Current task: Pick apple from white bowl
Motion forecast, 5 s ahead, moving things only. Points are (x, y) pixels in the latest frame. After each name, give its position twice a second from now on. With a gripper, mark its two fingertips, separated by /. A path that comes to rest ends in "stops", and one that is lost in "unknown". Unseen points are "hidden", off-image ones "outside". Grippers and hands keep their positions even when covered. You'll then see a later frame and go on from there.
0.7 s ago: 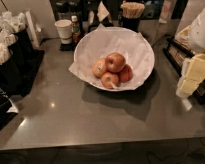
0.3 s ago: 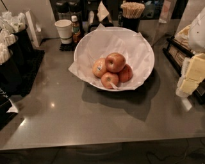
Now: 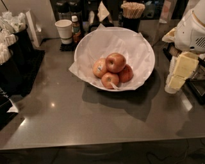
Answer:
white gripper with yellow fingers: (171, 91)/(163, 39) (162, 89)/(154, 43) (149, 86)/(141, 44) (135, 83)/(127, 44) (127, 81)/(118, 45) (122, 82)/(114, 46) (120, 83)/(112, 49) (116, 79)/(110, 54) (115, 78)/(110, 56) (114, 77)/(110, 56) (116, 74)/(112, 53)

